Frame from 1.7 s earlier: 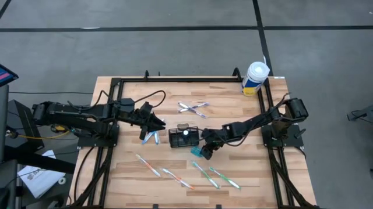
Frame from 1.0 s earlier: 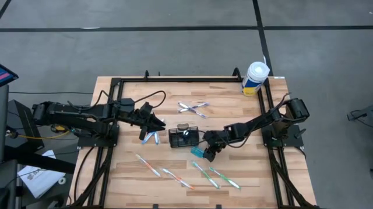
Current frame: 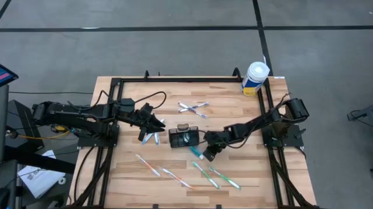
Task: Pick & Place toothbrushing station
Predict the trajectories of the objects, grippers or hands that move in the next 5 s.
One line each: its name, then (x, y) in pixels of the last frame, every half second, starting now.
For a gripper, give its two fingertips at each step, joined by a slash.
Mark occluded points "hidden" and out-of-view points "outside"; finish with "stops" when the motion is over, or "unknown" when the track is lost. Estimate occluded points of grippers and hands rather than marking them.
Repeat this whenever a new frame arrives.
small teal mouthwash bottle: (196, 152) (197, 152) (197, 151) (198, 151) (199, 151) (199, 150) (199, 161) (199, 183) (199, 192) stops
green and white toothbrush: (206, 175) (206, 175) (206, 175) (206, 175) (206, 175) (206, 175) (206, 175) (197, 187) (193, 192) stops
orange and white toothbrush: (178, 179) (178, 179) (178, 179) (178, 179) (178, 179) (178, 179) (178, 179) (173, 183) stops
robot's left gripper: (165, 127)/(164, 130) (166, 125)/(165, 129) (167, 118)/(166, 122) (167, 119)/(166, 122) (167, 120)/(166, 123) (169, 122)/(169, 125) (170, 117)/(170, 121) (171, 115)/(170, 117) (171, 134)/(170, 137) (189, 163)/(187, 167) (189, 165)/(187, 168)
robot's right gripper: (206, 154)/(206, 154) (199, 160)/(199, 160) (203, 150)/(206, 146) (203, 154)/(204, 149) (205, 156)/(206, 151) (207, 154)/(207, 152) (207, 159)/(207, 158) (208, 150)/(208, 150) (204, 146)/(204, 143) (205, 143)/(205, 140) (221, 117)/(222, 113)

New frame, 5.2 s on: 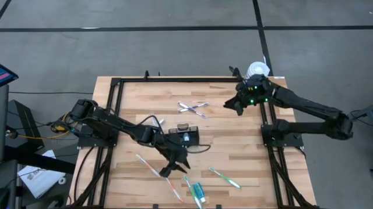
robot's left gripper: (189, 170)/(186, 174) (197, 184)/(194, 187) (196, 186)/(193, 189) (196, 183)/(194, 186) (191, 137)/(189, 141) (164, 112)/(164, 116) (160, 122)/(160, 127) (159, 121)/(158, 126) (159, 122)/(159, 126) (159, 123)/(158, 127) (158, 126)/(158, 130)
robot's right gripper: (223, 106)/(224, 103) (217, 106)/(219, 103) (218, 102)/(219, 99) (218, 106)/(219, 103) (230, 134)/(231, 131) (219, 181)/(221, 179) (192, 197)/(197, 194) (207, 206)/(213, 203) (201, 201)/(207, 199) stops

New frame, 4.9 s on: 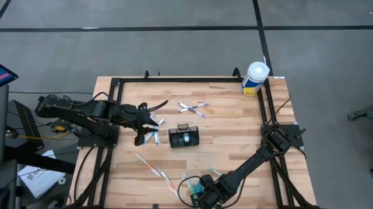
small teal mouthwash bottle: (199, 192) (199, 190) (200, 189) (195, 188) (184, 173) (175, 164) (167, 157) (159, 149) (157, 150) (157, 151) (157, 153)
robot's left gripper: (158, 126)/(158, 130) (158, 126)/(158, 130) (158, 126)/(158, 130) (158, 125)/(158, 130) (159, 125)/(159, 129) (160, 124)/(159, 128) (160, 120)/(161, 124) (162, 113)/(163, 117) (161, 117)/(161, 121) (163, 129)/(162, 133) (159, 137)/(158, 140)
robot's right gripper: (201, 201)/(207, 199) (200, 199)/(205, 197) (201, 195)/(204, 194) (194, 193)/(196, 192) (182, 179)/(185, 178) (168, 166)/(170, 165) (156, 156)/(157, 157) (156, 152)/(156, 153) (157, 161)/(157, 162) stops

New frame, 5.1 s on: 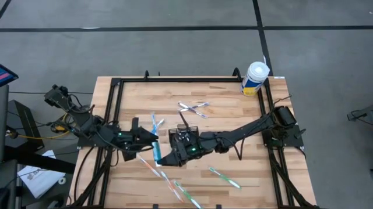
small teal mouthwash bottle: (157, 153) (156, 150) (156, 152) (156, 150) (154, 150) (157, 140) (153, 124) (152, 120) (156, 118) (164, 120) (168, 121)
robot's left gripper: (158, 138)/(157, 142) (158, 136)/(157, 142) (160, 132)/(158, 142) (158, 142)/(157, 148) (158, 142)/(157, 144) (160, 135)/(160, 139) (155, 123)/(154, 126) (154, 121)/(153, 124) (158, 120)/(158, 122) (167, 121)/(166, 123) (170, 123)/(169, 125)
robot's right gripper: (157, 162)/(158, 163) (157, 160)/(157, 161) (157, 160)/(157, 161) (157, 158)/(157, 159) (157, 158)/(157, 159) (160, 149)/(157, 152) (160, 147)/(157, 147) (155, 132)/(153, 128) (166, 114)/(167, 109) stops

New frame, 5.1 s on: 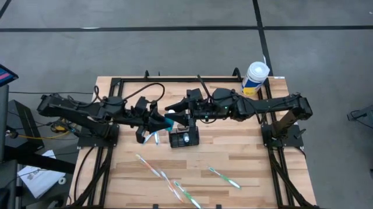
small teal mouthwash bottle: (169, 121) (169, 120) (170, 120) (171, 116) (180, 122) (181, 127) (180, 131) (179, 132) (180, 127) (182, 128) (180, 131)
robot's left gripper: (171, 123)/(171, 126) (172, 121)/(171, 123) (172, 121)/(170, 124) (169, 113)/(167, 121) (153, 90)/(155, 98) (152, 90)/(155, 96) (156, 94)/(159, 99) (157, 96)/(159, 101) (157, 95)/(159, 101) (155, 91)/(158, 96) (156, 90)/(158, 96)
robot's right gripper: (165, 114)/(165, 108) (165, 114)/(165, 110) (165, 115)/(165, 112) (166, 113)/(166, 109) (176, 116)/(177, 113) (176, 122)/(176, 120) (177, 126)/(178, 124) (173, 127)/(174, 124) (174, 124)/(175, 121) (177, 125)/(178, 123) (174, 129)/(175, 126)

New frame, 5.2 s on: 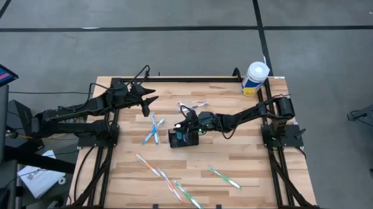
robot's left gripper: (156, 90)/(158, 96) (156, 90)/(158, 96) (156, 90)/(158, 96) (161, 103)/(161, 108) (158, 93)/(157, 99) (159, 87)/(159, 91) (162, 84)/(163, 88) (164, 90)/(165, 94) (165, 95)/(165, 99) stops
robot's right gripper: (174, 128)/(174, 126) (175, 131)/(175, 128) (172, 131)/(174, 124) (186, 115)/(186, 109) (203, 127)/(204, 123) (224, 152)/(225, 148) (216, 156)/(218, 153) (210, 175)/(211, 172) (206, 175)/(207, 172) (209, 164)/(211, 162) (209, 164)/(211, 162)

